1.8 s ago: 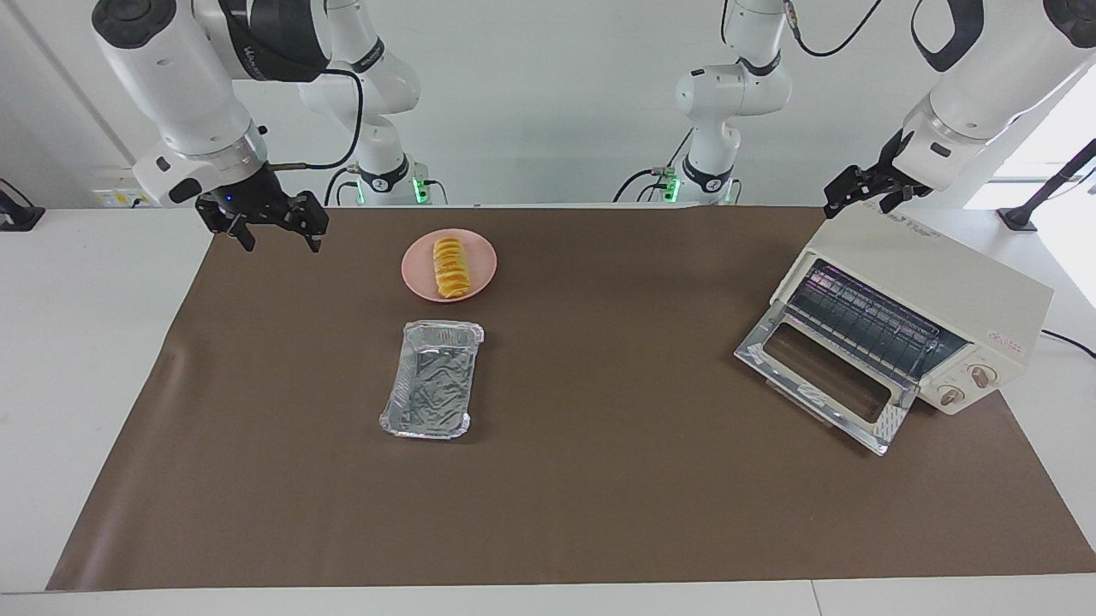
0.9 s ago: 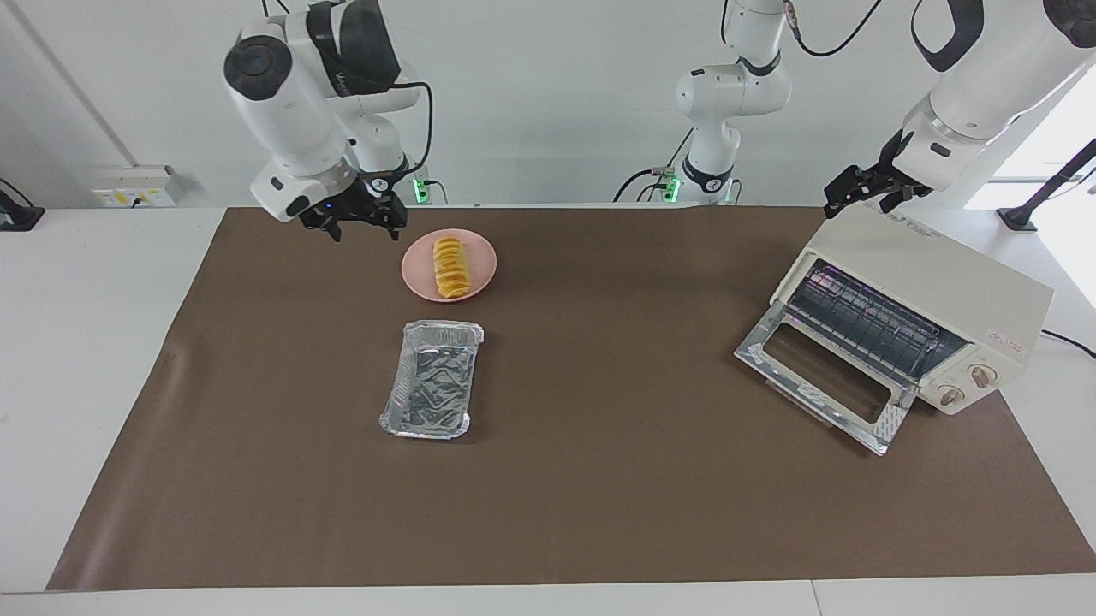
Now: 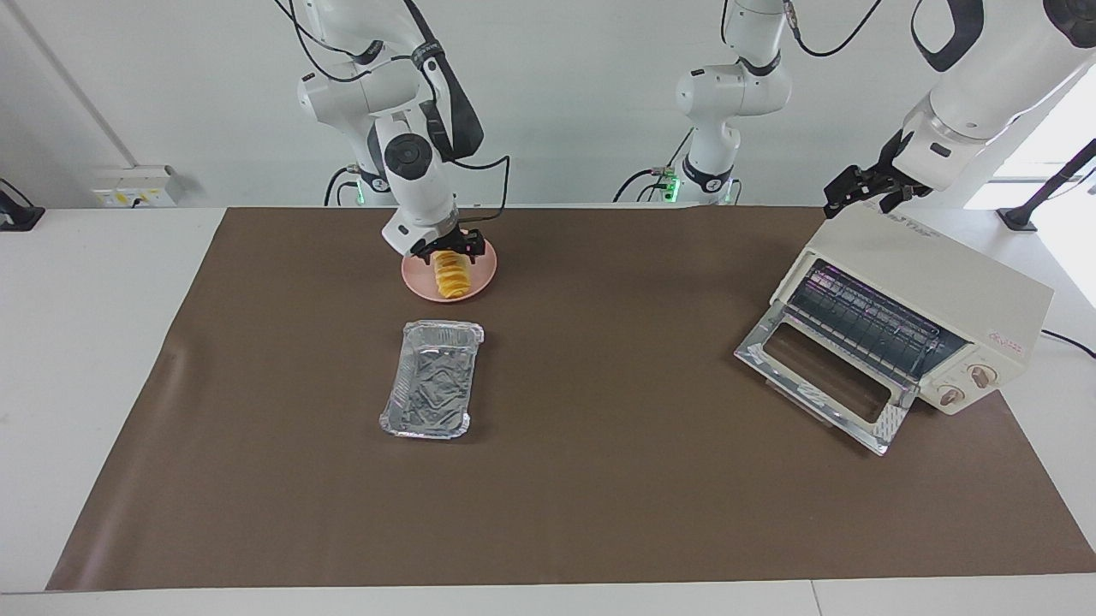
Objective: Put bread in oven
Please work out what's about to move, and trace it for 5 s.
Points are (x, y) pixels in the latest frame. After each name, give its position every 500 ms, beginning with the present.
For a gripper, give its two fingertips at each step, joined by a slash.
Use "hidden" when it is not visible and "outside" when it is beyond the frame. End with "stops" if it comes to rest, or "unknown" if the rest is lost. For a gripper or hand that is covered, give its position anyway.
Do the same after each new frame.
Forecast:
yellow bread loaf: (450, 267) (450, 269) (449, 271) (441, 268) (427, 286) (440, 360) (448, 384) (449, 382) (449, 382) (460, 393) (560, 374)
aluminium foil tray: (433, 378) (433, 378) (433, 378) (433, 378) (433, 378) (433, 379) (434, 378) (435, 376) (435, 376) (449, 386) (554, 367)
robot's right gripper: (430, 262)/(472, 261) (435, 267)/(464, 266) (446, 269)/(455, 269) (434, 259)/(437, 260) (421, 295)/(425, 295) (442, 377)/(445, 377) (432, 381)/(452, 381) (380, 370)/(427, 369) (394, 363)/(416, 363) (414, 367)/(415, 367) (521, 348)/(521, 348)

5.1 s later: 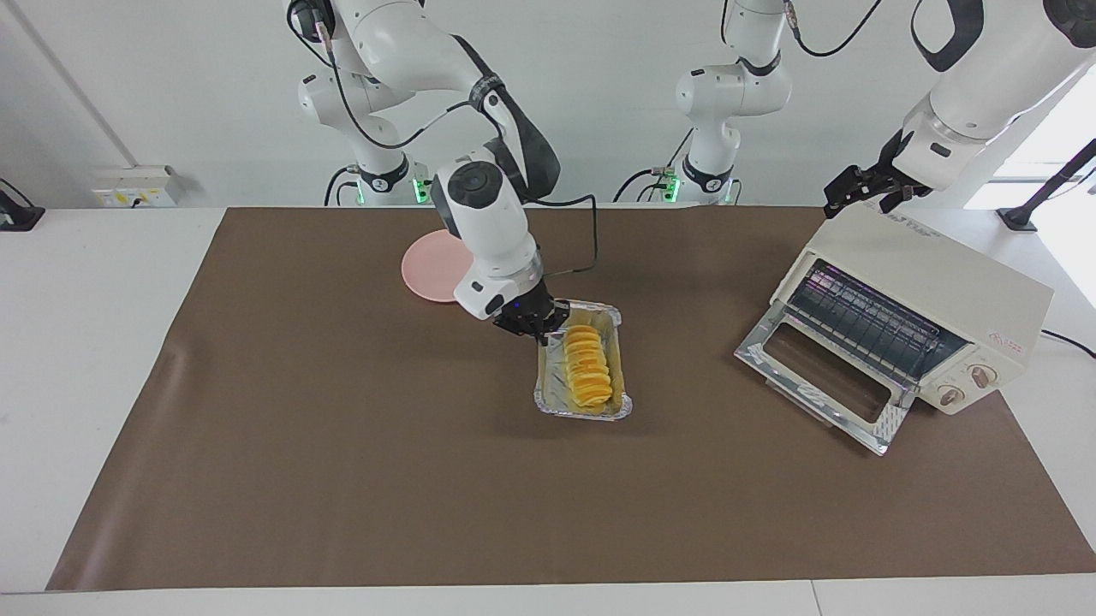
yellow bread loaf: (587, 368) (636, 371) (646, 371) (646, 371) (646, 371) (646, 371) (646, 371) (646, 371) (646, 371) (646, 371) (654, 367)
aluminium foil tray: (582, 361) (632, 365) (641, 366) (641, 366) (641, 366) (641, 366) (641, 366) (641, 366) (641, 366) (641, 366) (650, 363)
robot's left gripper: (832, 213)/(885, 207) (832, 213)/(885, 207) (832, 213)/(885, 207) (829, 213)/(882, 208) (780, 235)/(836, 230) (671, 326)/(725, 322) (622, 354)/(672, 352) (597, 364)/(644, 361) (584, 365)/(629, 360) (601, 370)/(619, 366) (622, 366)/(622, 366)
robot's right gripper: (541, 343)/(542, 343) (604, 350)/(605, 350) (601, 348)/(618, 347) (566, 333)/(616, 326) (406, 303)/(464, 293) (325, 268)/(383, 261) (287, 251)/(345, 249) (268, 244)/(328, 244) stops

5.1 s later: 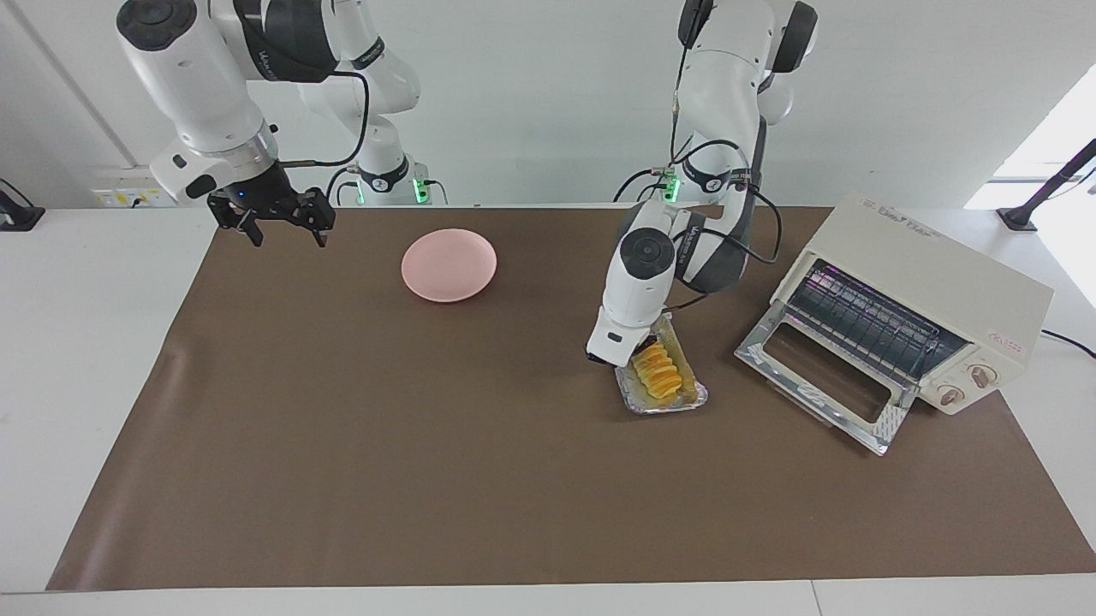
yellow bread loaf: (656, 366) (730, 369) (837, 359) (865, 323) (867, 316) stops
aluminium foil tray: (652, 363) (727, 368) (837, 359) (865, 325) stops
robot's left gripper: (634, 369)/(635, 368) (754, 389)/(755, 388) (841, 374)/(842, 373) (850, 351)/(851, 350) (851, 340)/(851, 339) (849, 344)/(858, 333) (852, 373)/(881, 336) (879, 364)/(916, 329) (889, 255)/(940, 236) (891, 194)/(943, 184) (876, 208)/(929, 200)

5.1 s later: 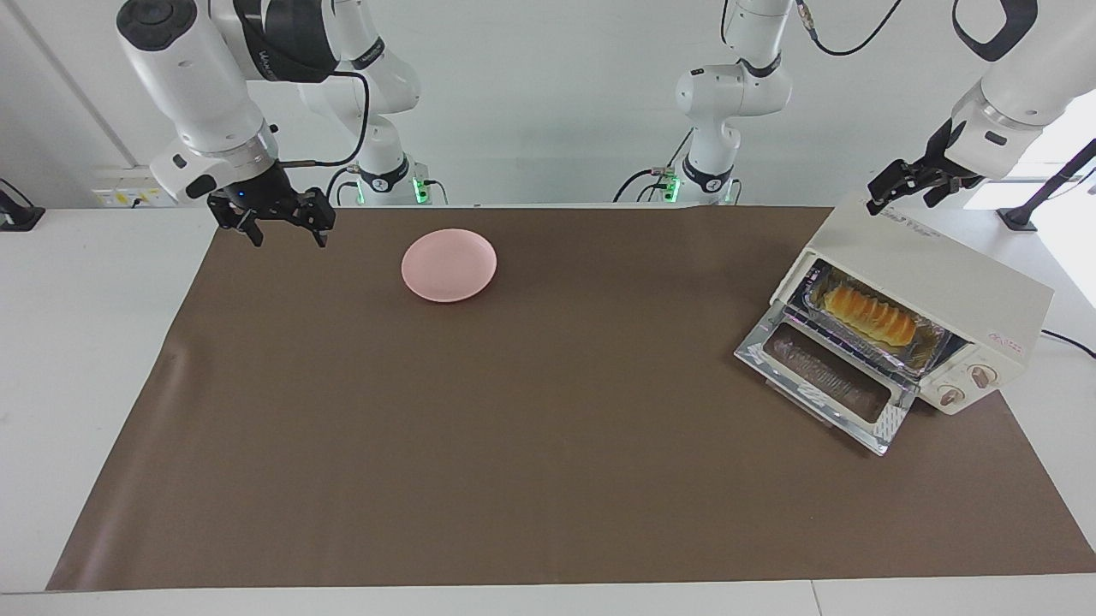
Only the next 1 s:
robot's left gripper: (876, 209)/(930, 201) (857, 219)/(912, 213) (848, 225)/(902, 220)

